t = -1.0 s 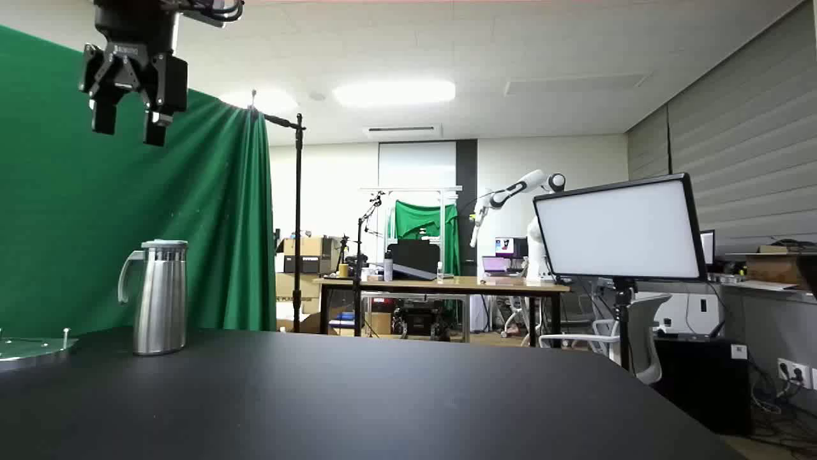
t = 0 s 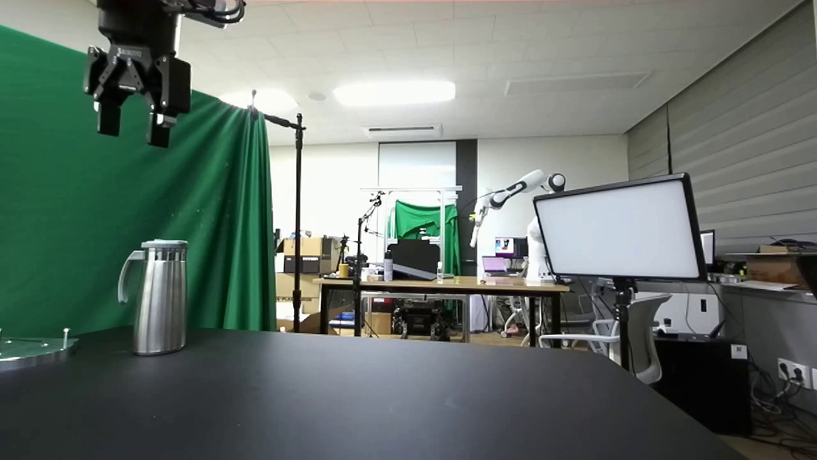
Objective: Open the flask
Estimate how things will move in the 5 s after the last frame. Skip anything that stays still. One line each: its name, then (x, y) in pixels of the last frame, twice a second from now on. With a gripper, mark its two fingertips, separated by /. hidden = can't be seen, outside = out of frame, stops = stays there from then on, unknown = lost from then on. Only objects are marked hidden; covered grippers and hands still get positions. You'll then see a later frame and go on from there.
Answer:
black robot gripper: (108, 134)/(158, 146) (139, 162)/(183, 170) (171, 194)/(193, 197) (179, 209)/(187, 210) (179, 213)/(184, 213) (177, 217)/(182, 217) (170, 225)/(174, 225) (163, 233)/(165, 233) (163, 236)/(166, 236) stops

